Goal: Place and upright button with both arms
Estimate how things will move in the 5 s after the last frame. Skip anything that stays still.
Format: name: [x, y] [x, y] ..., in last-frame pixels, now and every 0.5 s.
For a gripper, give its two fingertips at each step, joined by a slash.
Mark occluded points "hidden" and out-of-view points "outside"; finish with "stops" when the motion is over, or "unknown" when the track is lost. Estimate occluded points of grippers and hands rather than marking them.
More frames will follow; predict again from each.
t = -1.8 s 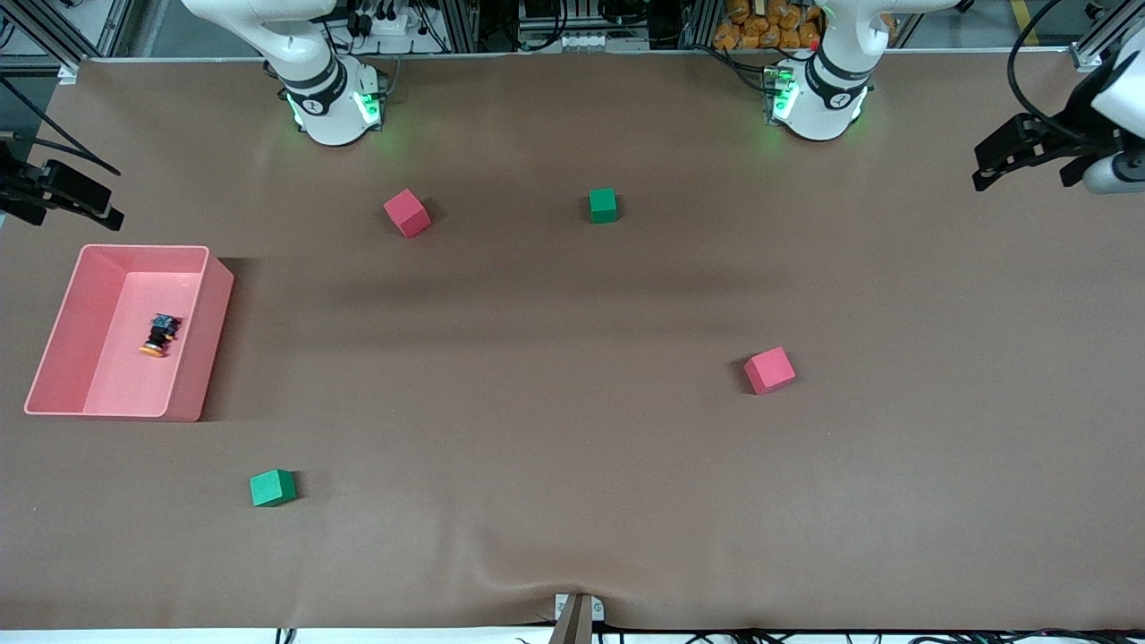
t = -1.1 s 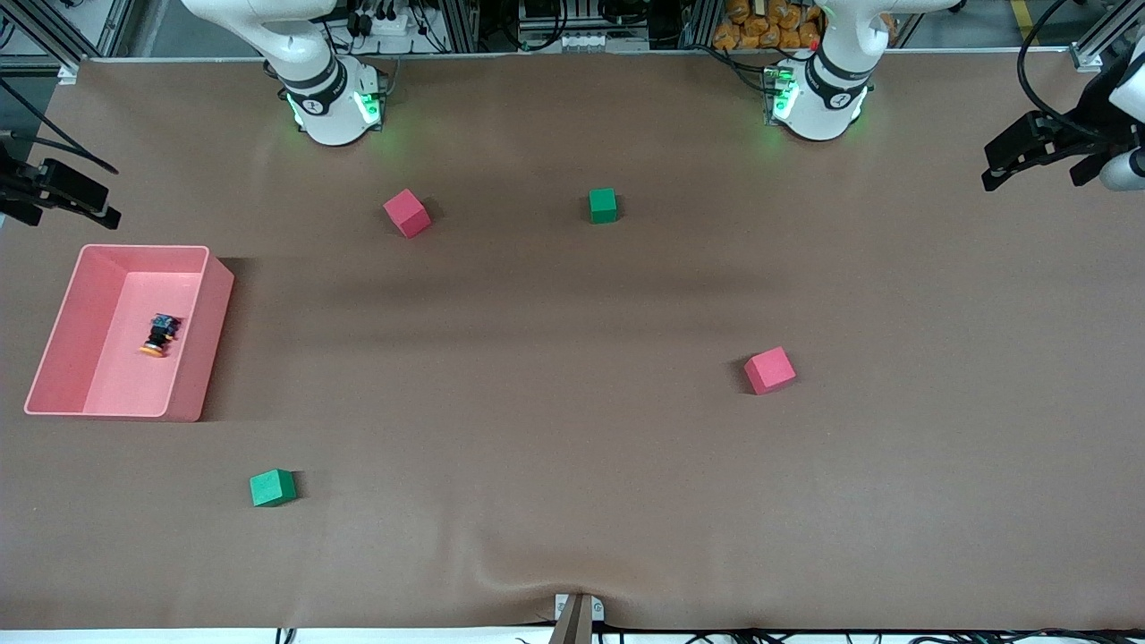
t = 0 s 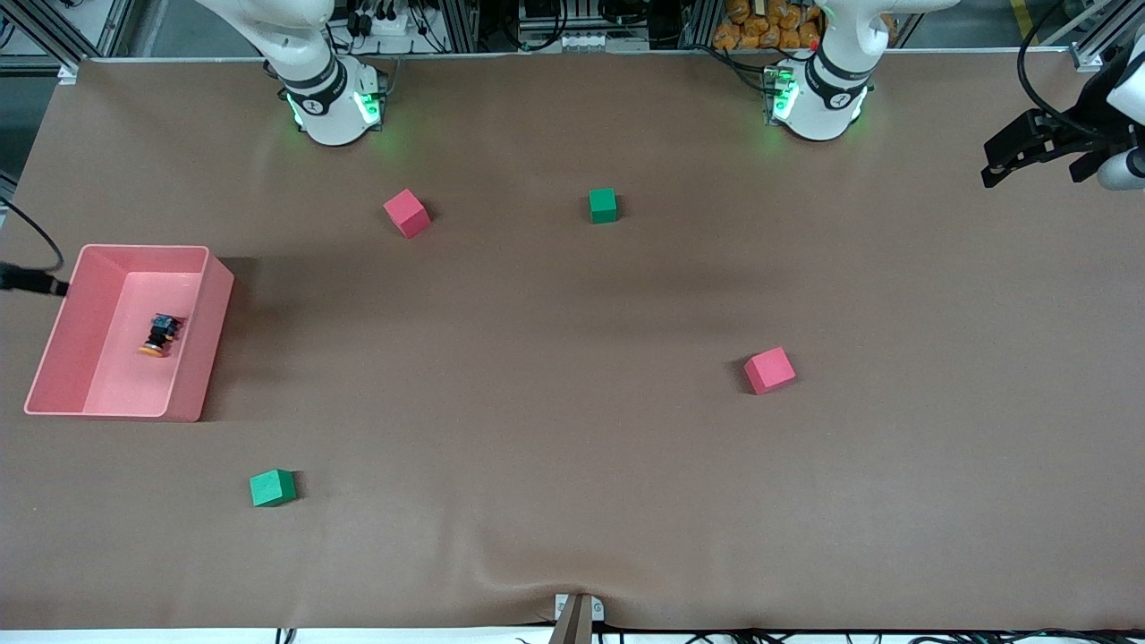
orange-capped push button: [161, 334] [161, 334] [161, 334] [161, 334] [143, 333] [156, 330] [295, 334] [492, 339] [583, 337] stops
robot's left gripper: [988, 181]/[1070, 175] [986, 180]/[1068, 174] [982, 183]/[1062, 177] [981, 185]/[1061, 178] [979, 187]/[1059, 181] [977, 192]/[1056, 186] [974, 198]/[1053, 192] [972, 205]/[1050, 199] [943, 234]/[1016, 230] [911, 241]/[981, 239] [780, 244]/[839, 251]
robot's right gripper: [7, 280]/[64, 290] [76, 335]/[124, 338] [110, 349]/[155, 348] [136, 349]/[161, 348] [137, 347]/[155, 346] [103, 345]/[123, 343] [282, 349]/[305, 347] [503, 363]/[525, 358] [574, 343]/[594, 338] [560, 355]/[595, 346] [518, 369]/[569, 362]

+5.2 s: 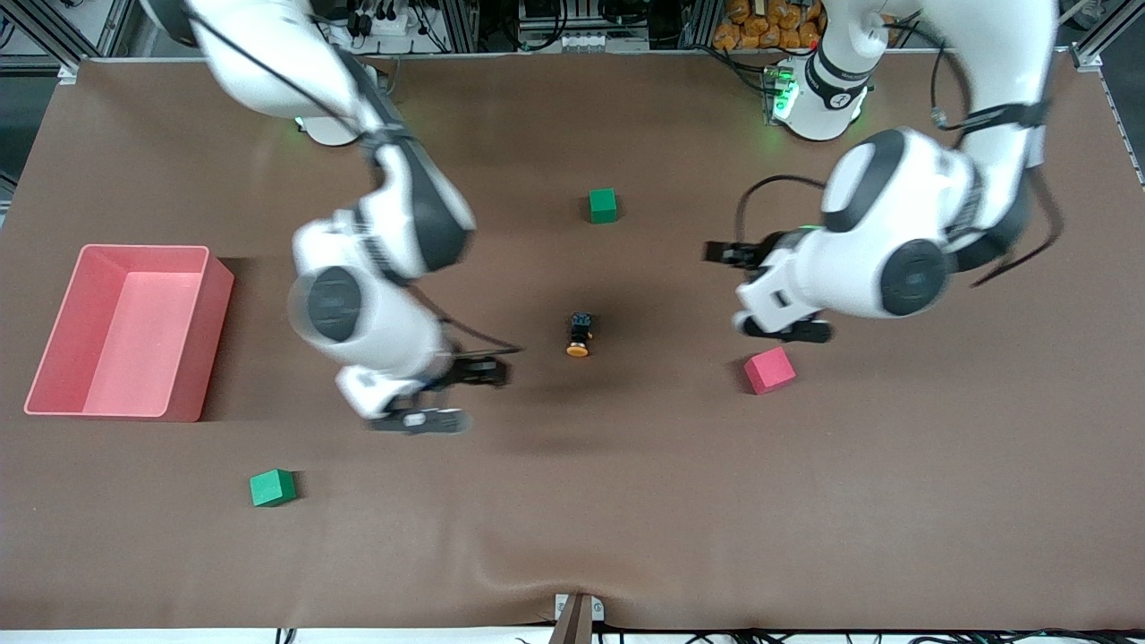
orange-capped push button: [580, 334] hidden hidden hidden hidden hidden hidden hidden hidden hidden [540, 370]
robot's left gripper: [712, 253]/[766, 259] [569, 283]/[620, 286] [559, 316]/[602, 326] [556, 317]/[593, 323] [563, 320]/[596, 326] [565, 321]/[597, 326] [565, 320]/[594, 324] [570, 323]/[590, 326] [563, 330]/[584, 334] [535, 344]/[557, 343] [522, 367]/[544, 363]
robot's right gripper: [443, 382]/[498, 382] [246, 374]/[303, 381] [94, 300]/[153, 314] [32, 229]/[93, 247] [27, 225]/[90, 243] [28, 229]/[98, 240] [18, 227]/[92, 239] [24, 226]/[97, 236] [25, 226]/[99, 236] [33, 226]/[107, 235] [40, 225]/[115, 233]

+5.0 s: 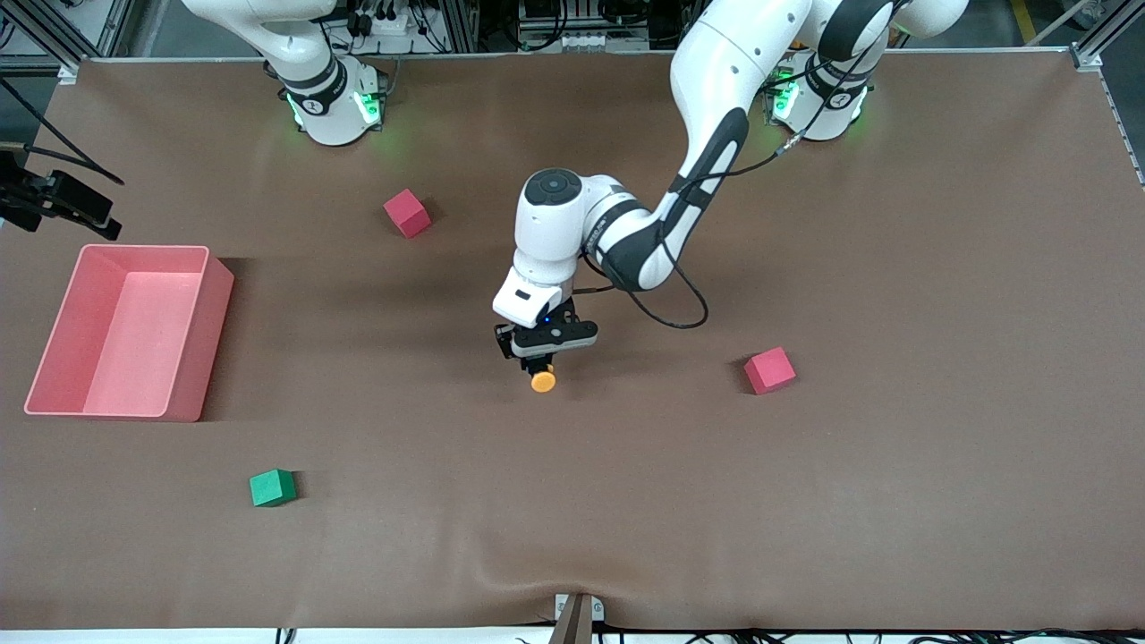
orange-capped push button: [540, 370] [546, 381] [546, 387] [557, 395] [566, 393] [572, 392] stops
robot's left gripper: [522, 367]/[544, 364] [528, 383]/[550, 378] [530, 386]/[553, 385] [545, 399]/[567, 398] [561, 402]/[583, 400] [567, 402]/[589, 399] [558, 399]/[596, 395] [527, 374]/[573, 368] [501, 343]/[546, 329] [526, 316]/[578, 295] [662, 275]/[730, 255]

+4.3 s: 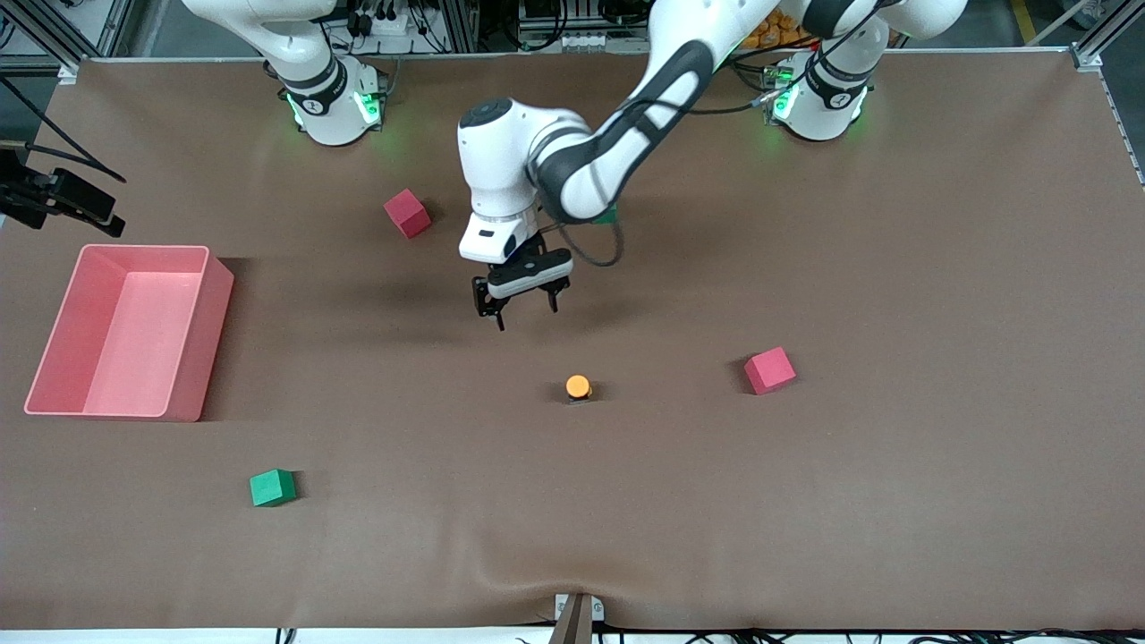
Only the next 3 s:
robot's left gripper: [502, 328]/[550, 310] [594, 299]/[655, 276] [752, 259]/[825, 241] [875, 244]/[954, 239] [950, 200]/[1030, 200] [969, 186]/[1050, 183] [998, 184]/[1079, 178]

